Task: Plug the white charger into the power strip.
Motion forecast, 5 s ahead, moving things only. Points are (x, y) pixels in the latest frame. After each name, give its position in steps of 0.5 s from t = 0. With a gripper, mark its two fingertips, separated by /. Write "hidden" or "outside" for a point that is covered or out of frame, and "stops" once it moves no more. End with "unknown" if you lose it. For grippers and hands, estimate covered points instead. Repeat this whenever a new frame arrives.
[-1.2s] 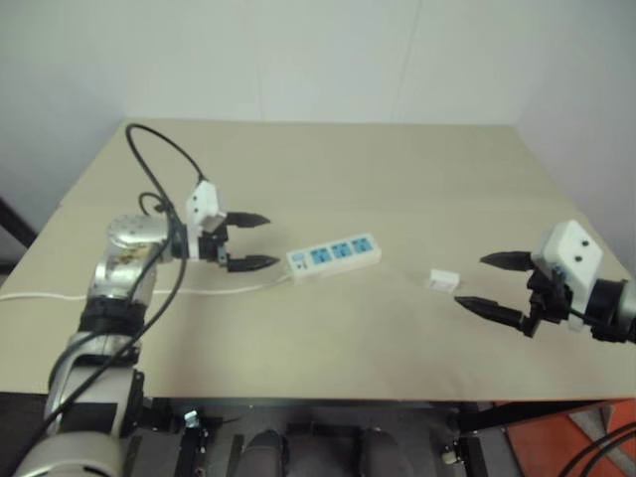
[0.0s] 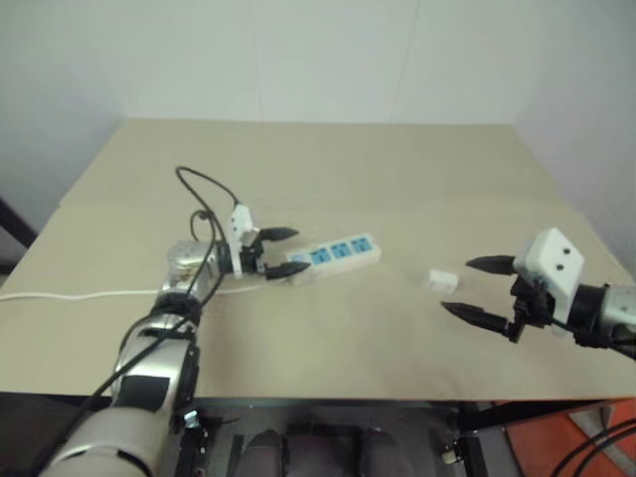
white power strip with blue sockets: (334, 257) (334, 257) (335, 258) (338, 268) (345, 288) (349, 297) stops
white charger: (443, 281) (443, 281) (443, 281) (443, 281) (443, 281) (443, 281) (443, 281) (444, 280) (424, 260) (375, 251) (340, 262)
left gripper: (300, 232)/(311, 264) (301, 244)/(314, 274) (301, 253)/(315, 281) (303, 261)/(314, 288) (309, 272)/(316, 303) (313, 277)/(317, 310) stops
right gripper: (464, 263)/(440, 303) (464, 269)/(439, 309) (465, 268)/(439, 308) (459, 258)/(434, 299) (431, 254)/(416, 294) (421, 257)/(411, 293) (429, 258)/(420, 292) (432, 265)/(424, 288) (411, 248)/(404, 260) (370, 235)/(360, 246) (336, 243)/(328, 257)

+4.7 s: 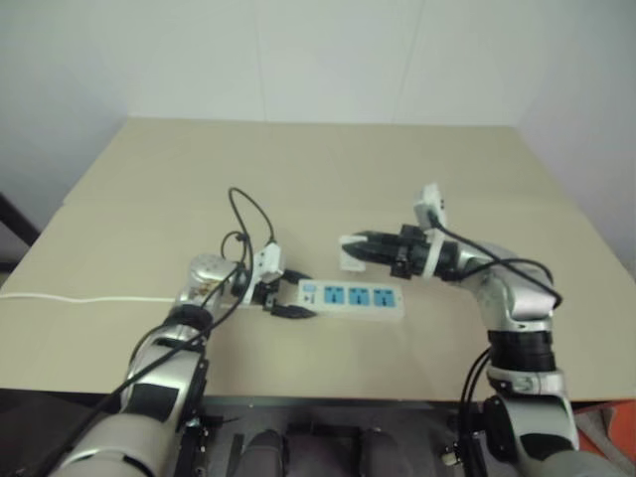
white charger: (353, 253) (331, 267) (331, 272) (332, 274) (332, 277) (332, 279) (329, 280) stops
right gripper: (352, 235)/(341, 246) (326, 249)/(320, 264) (325, 255)/(320, 269) (325, 257)/(321, 272) (326, 262)/(322, 277) (326, 264)/(321, 281) (324, 264)/(319, 281) (325, 267)/(319, 283) (323, 269)/(317, 285) (331, 270)/(321, 291) (333, 263)/(325, 298)

